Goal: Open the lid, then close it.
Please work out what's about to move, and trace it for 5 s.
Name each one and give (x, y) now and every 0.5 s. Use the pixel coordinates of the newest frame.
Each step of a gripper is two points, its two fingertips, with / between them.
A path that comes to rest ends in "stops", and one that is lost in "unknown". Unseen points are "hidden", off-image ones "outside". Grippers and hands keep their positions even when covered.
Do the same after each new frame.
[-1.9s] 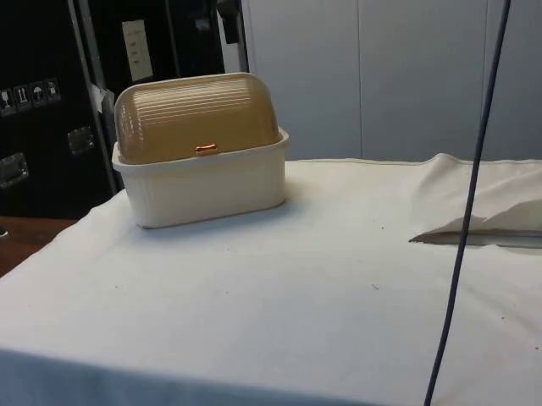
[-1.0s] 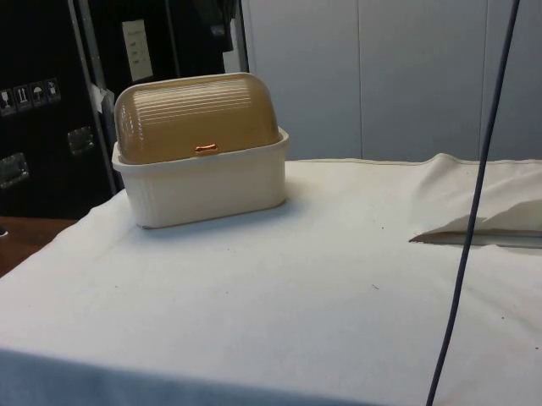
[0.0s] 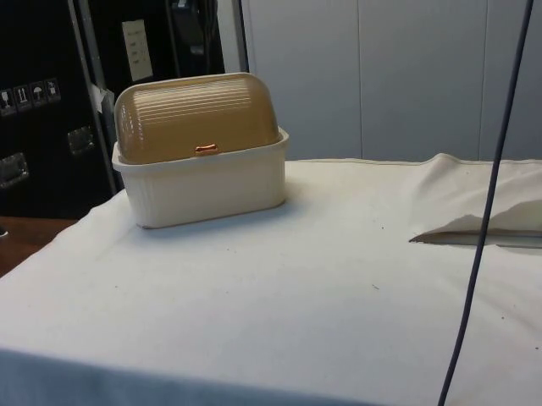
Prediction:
black robot gripper: (201, 75)/(199, 69) (200, 86)/(198, 79) (202, 96)/(201, 88) (208, 100)/(206, 91) (211, 102)/(210, 94) (209, 109)/(207, 99) (205, 127)/(204, 113) (207, 148)/(207, 131) (210, 156)/(214, 145) (215, 163)/(214, 150) (218, 168)/(214, 152)

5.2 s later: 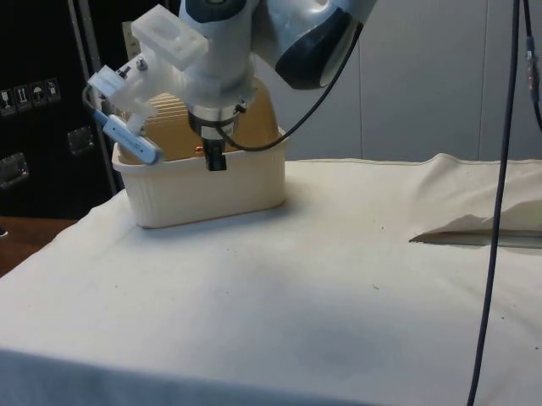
translucent ribbed lid with copper handle: (196, 118) (196, 118) (196, 118) (196, 118) (196, 118) (196, 118) (196, 114) (196, 107) (195, 98) (194, 94) (194, 93)
black robot gripper: (218, 169)/(214, 153) (217, 167)/(214, 151) (211, 170)/(209, 152) (208, 171)/(208, 152) (208, 170)/(207, 153) (207, 170)/(207, 153) (202, 160)/(203, 147) (197, 146)/(200, 135) (192, 129)/(197, 118) (190, 119)/(195, 107) (190, 110)/(194, 98)

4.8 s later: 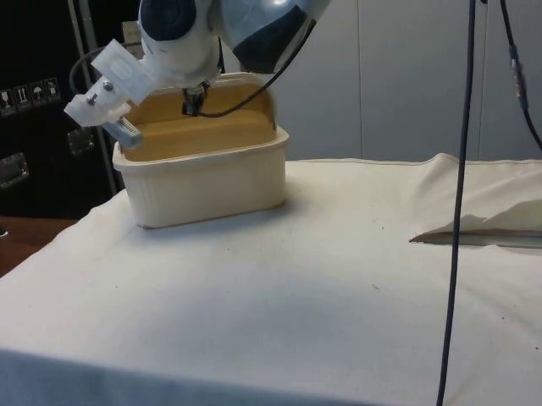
translucent ribbed lid with copper handle: (194, 92) (194, 94) (194, 98) (194, 101) stops
black robot gripper: (190, 114)/(194, 101) (190, 105)/(194, 92) (189, 90)/(194, 82) (178, 86)/(184, 79) (167, 83)/(175, 77) (158, 83)/(166, 78) (162, 78)/(169, 73) (167, 69)/(173, 65) (165, 57)/(171, 53) (166, 51)/(172, 47) (173, 48)/(177, 44)

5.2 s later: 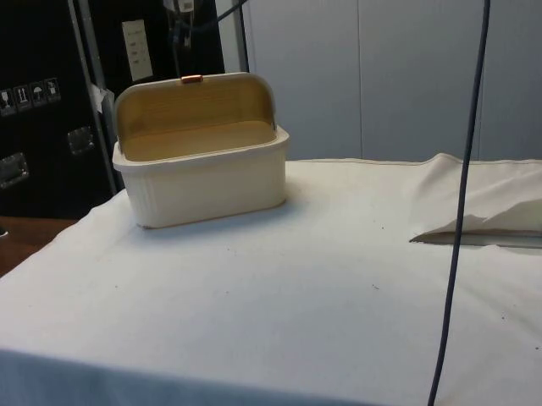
translucent ribbed lid with copper handle: (194, 103) (194, 103) (194, 103) (194, 103) (194, 103) (194, 102) (194, 100) (194, 97) (194, 98) (195, 108) (196, 118)
black robot gripper: (176, 47)/(180, 43) (186, 51)/(186, 46) (192, 58)/(190, 52) (191, 72)/(189, 66) (190, 81)/(188, 74) (188, 85)/(186, 79) (188, 89)/(186, 84) (188, 94)/(186, 88) (189, 101)/(187, 96) (189, 112)/(187, 106) (183, 121)/(181, 114)

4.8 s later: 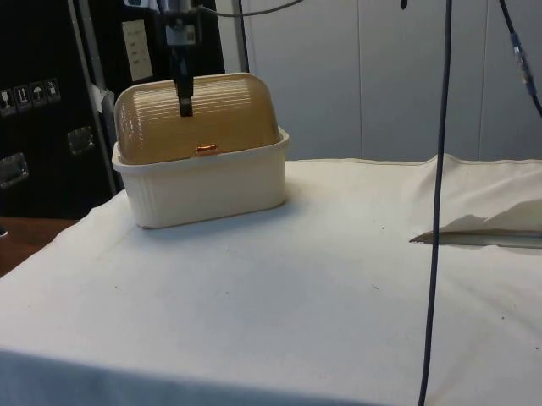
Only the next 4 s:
black robot gripper: (186, 116)/(185, 109) (177, 129)/(176, 122) (176, 134)/(175, 126) (175, 140)/(174, 131) (178, 141)/(176, 133) (182, 140)/(180, 133) (189, 138)/(186, 130) (196, 135)/(193, 128) (202, 133)/(199, 126)

